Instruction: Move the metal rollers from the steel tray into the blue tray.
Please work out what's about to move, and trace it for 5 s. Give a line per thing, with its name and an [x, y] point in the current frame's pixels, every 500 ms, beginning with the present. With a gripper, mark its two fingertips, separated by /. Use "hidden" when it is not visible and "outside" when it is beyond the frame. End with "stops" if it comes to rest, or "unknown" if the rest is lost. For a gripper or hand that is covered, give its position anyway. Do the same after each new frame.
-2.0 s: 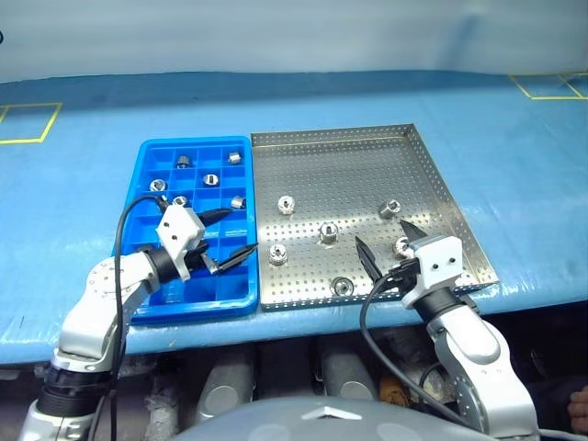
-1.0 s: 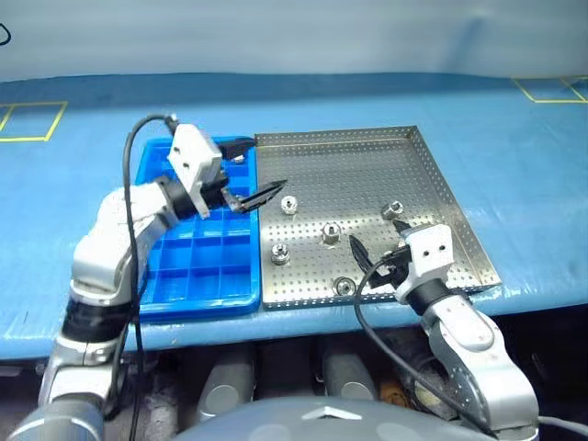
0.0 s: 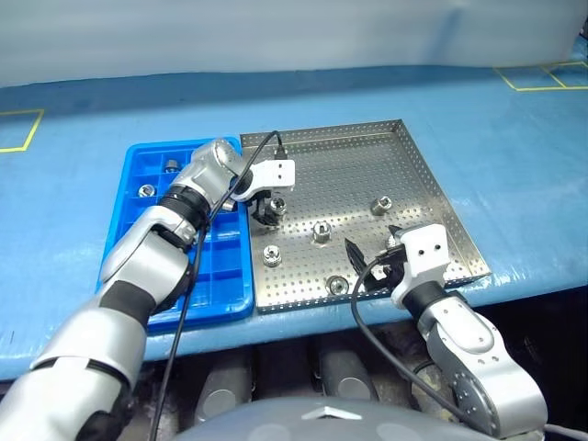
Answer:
metal roller: [277, 207] [277, 207] [254, 159] [167, 193] [147, 213] [162, 208] [150, 211] hidden hidden hidden hidden
metal roller: [322, 232] [320, 231] [317, 231] hidden [342, 234] [339, 233] hidden hidden [328, 232] [321, 231] [320, 230]
metal roller: [381, 205] [379, 204] [376, 203] [402, 214] [405, 216] [399, 213] [394, 211] [395, 212] [389, 209] [380, 204] [379, 203]
metal roller: [337, 286] [335, 284] [334, 284] [348, 290] [348, 291] [345, 289] [341, 289] [343, 289] [341, 286] [336, 284] [335, 283]
metal roller: [396, 243] [394, 242] hidden [418, 254] [419, 255] [414, 252] [409, 249] [412, 251] hidden hidden hidden
left gripper: [280, 193]/[277, 223] [279, 199]/[277, 215] [261, 152]/[268, 167] [172, 186]/[181, 203] [151, 205]/[161, 219] [165, 201]/[173, 216] [155, 198]/[165, 215] [181, 183]/[199, 209] [281, 189]/[288, 230] [286, 227]/[270, 261] [284, 233]/[263, 264]
right gripper: [345, 239]/[389, 226] [346, 236]/[390, 223] [312, 228]/[353, 209] [252, 230]/[283, 200] [246, 237]/[276, 205] [255, 236]/[286, 208] [263, 233]/[296, 208] [276, 234]/[309, 210] [327, 242]/[364, 220] [332, 246]/[372, 230] [333, 245]/[373, 230]

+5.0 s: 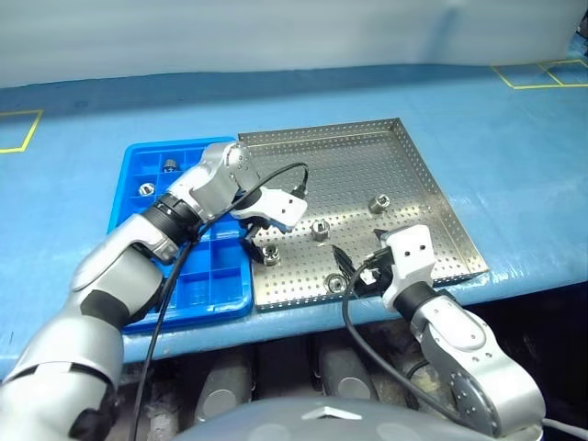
metal roller: [270, 255] [266, 255] [283, 222] [245, 177] [218, 206] [191, 234] [180, 248] [175, 253] hidden hidden hidden
metal roller: [320, 230] [313, 229] [316, 229] [320, 229] [327, 231] [333, 232] [337, 232] [329, 231] [315, 229] [285, 222] [239, 211]
metal roller: [379, 203] [371, 200] [372, 201] hidden hidden hidden [399, 212] [390, 208] [374, 202] [377, 203] [388, 208]
metal roller: hidden [389, 237] hidden [396, 241] [402, 245] [409, 249] [415, 253] hidden [389, 237] [394, 240] [404, 246]
left gripper: [284, 233]/[263, 264] [275, 245]/[260, 266] [290, 218]/[284, 235] [253, 171]/[259, 188] [225, 198]/[231, 216] [197, 226]/[203, 244] [201, 225]/[210, 253] [285, 177]/[293, 216] [313, 200]/[310, 236] [288, 208]/[288, 237] [243, 200]/[247, 225]
right gripper: [333, 245]/[373, 230] [334, 243]/[376, 228] [326, 234]/[367, 219] [288, 216]/[326, 194] [271, 227]/[306, 200] [254, 237]/[286, 206] [259, 243]/[290, 213] [321, 247]/[360, 225] [338, 248]/[379, 231] [314, 244]/[353, 224] [274, 238]/[308, 210]

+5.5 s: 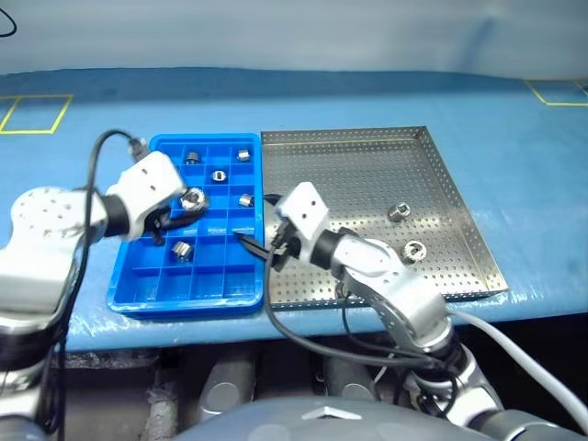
metal roller: hidden [178, 211] [179, 211] [174, 214] [158, 223] [127, 240] [98, 264] [87, 273] [87, 274] hidden hidden
metal roller: [182, 250] [196, 242] [202, 238] [198, 240] [195, 241] hidden [135, 283] [125, 291] [124, 292] [140, 281] [168, 262]
metal roller: [193, 199] [154, 250] [147, 263] [154, 265] [147, 278] [121, 300] [102, 326] [93, 337] [92, 338] [107, 323] [133, 297]
metal roller: [399, 212] [414, 221] [422, 226] [418, 223] [402, 215] [371, 200] [344, 194] [333, 192] [331, 191] [296, 187] [240, 188]
metal roller: [345, 289] hidden hidden hidden [348, 290] [330, 281] [313, 277] [305, 277] [304, 277] [316, 281] [334, 287]
metal roller: [413, 251] [427, 261] [434, 267] [429, 265] [416, 255] [389, 237] [365, 227] [355, 224] [354, 224] [371, 232] [399, 245]
left gripper: [197, 191]/[207, 212] [157, 241]/[169, 259] [150, 253]/[160, 270] [173, 210]/[193, 234] [242, 154]/[268, 185] [336, 166]/[346, 200] [349, 182]/[351, 212] [342, 182]/[346, 198] [336, 183]/[336, 199] [298, 180]/[302, 197] [239, 181]/[247, 201]
right gripper: [233, 232]/[263, 197] [201, 262]/[222, 219] [190, 276]/[209, 231] [224, 256]/[249, 216] [292, 232]/[328, 205] [352, 243]/[396, 226] [348, 246]/[394, 233] [347, 245]/[393, 233] [347, 245]/[393, 233] [319, 242]/[360, 223] [273, 242]/[307, 213]

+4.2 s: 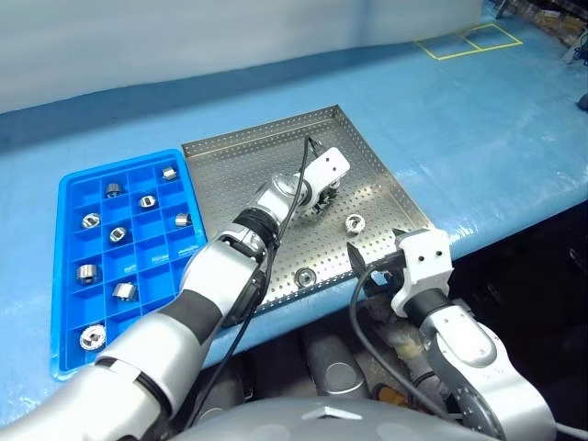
metal roller: [86, 274] hidden hidden hidden hidden hidden hidden hidden hidden [95, 266] [85, 275]
metal roller: [124, 292] [151, 273] [178, 255] [188, 247] [181, 250] [175, 253] [173, 255] [171, 257] hidden hidden hidden
metal roller: [92, 338] [118, 312] [143, 287] [152, 276] [145, 280] [140, 284] hidden hidden hidden hidden hidden
metal roller: [330, 186] [274, 187] [218, 188] [198, 199] [208, 210] [208, 216] [204, 222] [201, 228] [196, 233] hidden hidden
metal roller: [305, 277] [323, 284] [341, 290] [347, 291] [343, 289] [340, 287] [339, 286] [338, 284] [325, 280] [310, 277] [304, 276]
metal roller: [355, 224] [382, 237] [410, 250] [419, 254] [412, 250] [406, 246] [402, 244] [399, 242] [381, 234] [361, 225] [352, 223]
left gripper: [334, 179]/[335, 195] [275, 180]/[280, 199] [216, 181]/[224, 202] [196, 191]/[208, 212] [205, 201]/[217, 221] [220, 196]/[231, 220] [257, 178]/[263, 211] [293, 160]/[294, 201] [329, 184]/[311, 224] [333, 239]/[297, 264] [324, 266]/[285, 282]
right gripper: [346, 242]/[392, 229] [301, 242]/[339, 219] [255, 242]/[286, 210] [240, 244]/[267, 209] [248, 244]/[277, 211] [267, 243]/[298, 214] [297, 250]/[331, 225] [326, 257]/[364, 236] [348, 267]/[390, 252] [349, 269]/[394, 258] [348, 269]/[392, 257]

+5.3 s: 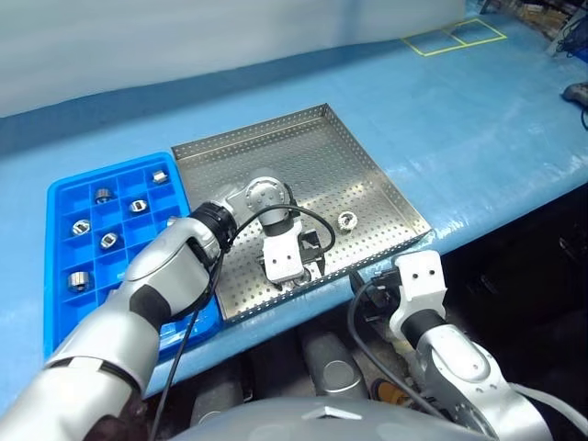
metal roller: [79, 280] hidden hidden [149, 228] hidden hidden hidden hidden [149, 229] [141, 234] [142, 233]
metal roller: [117, 298] hidden hidden [179, 253] [185, 250] hidden hidden hidden hidden [173, 258] [174, 257]
metal roller: hidden hidden [178, 241] [212, 227] [218, 222] hidden hidden hidden hidden [202, 230] [203, 229]
metal roller: [300, 276] [273, 215] [246, 155] [192, 189] [204, 230] [227, 236] [231, 248] [235, 252] [239, 252] hidden hidden
metal roller: [347, 221] [361, 226] [376, 231] [411, 249] [415, 251] [408, 247] [405, 245] [405, 246] [405, 245] [398, 242] [398, 242]
left gripper: [322, 276]/[283, 289] [288, 211]/[271, 225] [254, 147]/[260, 161] [193, 177]/[205, 195] [206, 217]/[216, 238] [230, 224]/[238, 245] [235, 236]/[243, 258] [264, 210]/[281, 243] [300, 181]/[326, 221] [331, 220]/[346, 266] [330, 231]/[345, 276]
right gripper: [349, 269]/[392, 257] [324, 253]/[364, 236] [299, 237]/[335, 215] [259, 241]/[289, 210] [250, 254]/[277, 219] [257, 254]/[285, 221] [262, 252]/[292, 221] [312, 247]/[342, 227] [374, 242]/[404, 233] [380, 243]/[402, 229] [387, 243]/[404, 232]

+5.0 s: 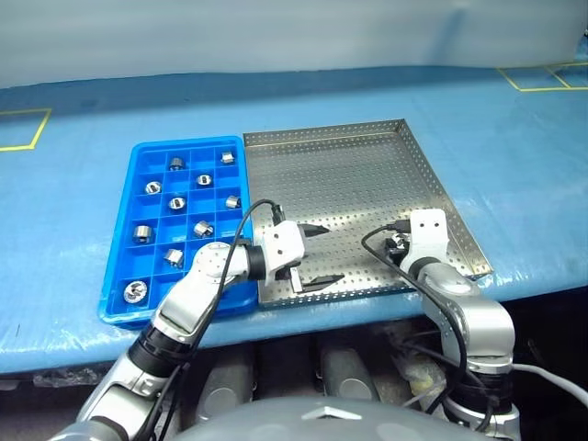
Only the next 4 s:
metal roller: [142, 233] [141, 233] [168, 221] [195, 208] [213, 202] [218, 200] [219, 198] [190, 209] [143, 232]
metal roller: [174, 257] hidden hidden hidden hidden [241, 231] [239, 230] [213, 238] hidden
metal roller: [135, 291] hidden hidden [188, 255] [194, 252] [198, 250] [198, 247] hidden hidden
metal roller: [203, 229] hidden hidden [260, 215] [267, 215] [271, 216] [271, 215] [243, 218] hidden
metal roller: hidden [233, 253] hidden hidden hidden hidden hidden [268, 248] [234, 255]
metal roller: [398, 242] [321, 182] [273, 208] [236, 249] [231, 263] [248, 263] [253, 267] [231, 277] [199, 294]
left gripper: [330, 231]/[345, 276] [259, 173]/[289, 212] [208, 193]/[248, 226] [176, 219]/[223, 247] [168, 226]/[218, 253] [180, 218]/[229, 247] [190, 212]/[239, 243] [220, 166]/[264, 200] [232, 169]/[270, 195]
right gripper: [387, 243]/[404, 232] [311, 187]/[325, 174] [264, 216]/[276, 200] [226, 257]/[235, 240] [222, 273]/[229, 253] [239, 273]/[247, 253] [243, 273]/[255, 246] [309, 227]/[328, 206] [360, 242]/[390, 232]

